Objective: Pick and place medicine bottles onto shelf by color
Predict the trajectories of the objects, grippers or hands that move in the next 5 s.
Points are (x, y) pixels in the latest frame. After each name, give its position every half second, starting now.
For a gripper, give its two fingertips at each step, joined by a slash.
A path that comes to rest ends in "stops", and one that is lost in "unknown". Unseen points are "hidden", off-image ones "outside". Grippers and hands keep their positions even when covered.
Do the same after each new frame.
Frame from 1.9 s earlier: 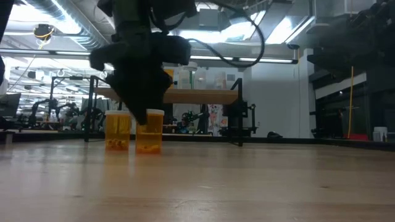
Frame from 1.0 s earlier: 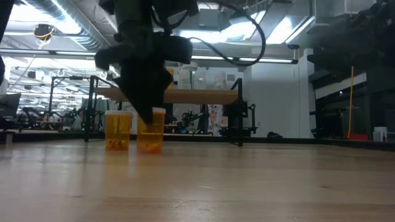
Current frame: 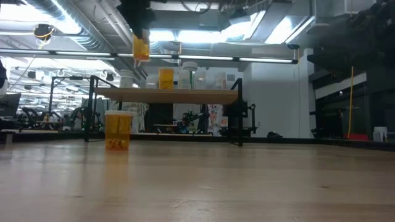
amber pill bottle with white cap: (141, 46) (144, 66) (148, 78) (149, 81) stops
amber pill bottle with white cap: (118, 130) (118, 130) (118, 130) (118, 130) (118, 130) (118, 130) (118, 130) (118, 130) (118, 130) (123, 121) (127, 106)
robot's left gripper: (147, 43)/(141, 40) (150, 69)/(148, 66) (151, 74)/(150, 71) (155, 72)/(153, 69) (149, 50)/(144, 42) (130, 65)/(109, 56) (130, 99)/(108, 95) (129, 111)/(108, 109) (130, 121)/(109, 120) (131, 121)/(115, 121) (140, 94)/(128, 92)

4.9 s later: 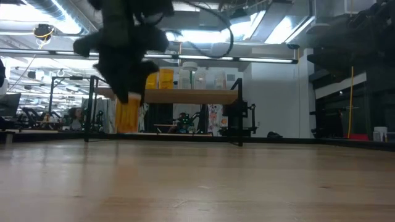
amber pill bottle with white cap: (128, 113) (126, 77) (125, 64) (127, 78) stops
robot's left gripper: (138, 106)/(125, 105) (138, 56)/(131, 54) (132, 62)/(129, 60) (132, 75)/(131, 73) (137, 68)/(136, 65) (129, 24)/(130, 12) (114, 31)/(109, 13) (118, 62)/(112, 50) (114, 80)/(109, 70) stops

